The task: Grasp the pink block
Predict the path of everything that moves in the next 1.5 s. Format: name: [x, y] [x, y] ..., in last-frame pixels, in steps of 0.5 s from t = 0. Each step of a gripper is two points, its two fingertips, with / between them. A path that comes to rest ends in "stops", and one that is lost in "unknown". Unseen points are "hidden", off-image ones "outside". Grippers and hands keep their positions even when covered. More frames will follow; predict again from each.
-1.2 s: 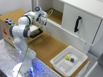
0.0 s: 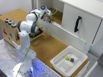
gripper: [49, 15]/[44, 14] [49, 15]/[44, 14] [48, 14]/[46, 13] [47, 13]/[45, 12]

